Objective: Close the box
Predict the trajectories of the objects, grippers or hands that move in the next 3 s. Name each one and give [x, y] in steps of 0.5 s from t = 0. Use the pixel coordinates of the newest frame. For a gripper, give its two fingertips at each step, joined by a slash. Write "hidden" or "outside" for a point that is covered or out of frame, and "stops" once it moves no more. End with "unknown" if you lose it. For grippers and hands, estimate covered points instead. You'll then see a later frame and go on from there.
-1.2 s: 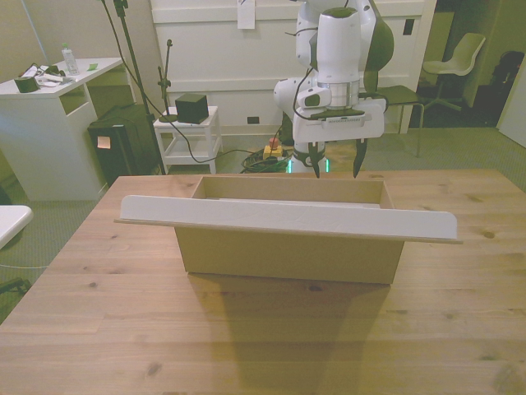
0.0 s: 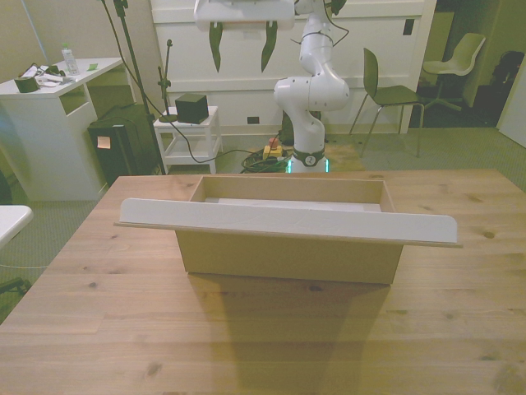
brown cardboard box with hinged lid: [289, 228] [289, 228] [289, 228] [289, 228] [290, 223] [291, 212] [292, 201]
gripper: [223, 67]/[264, 67] [288, 19]/[353, 21] [321, 45]/[407, 43] [284, 150]/[371, 152] [243, 255]/[312, 265] [248, 207]/[308, 210] [271, 179]/[322, 178]

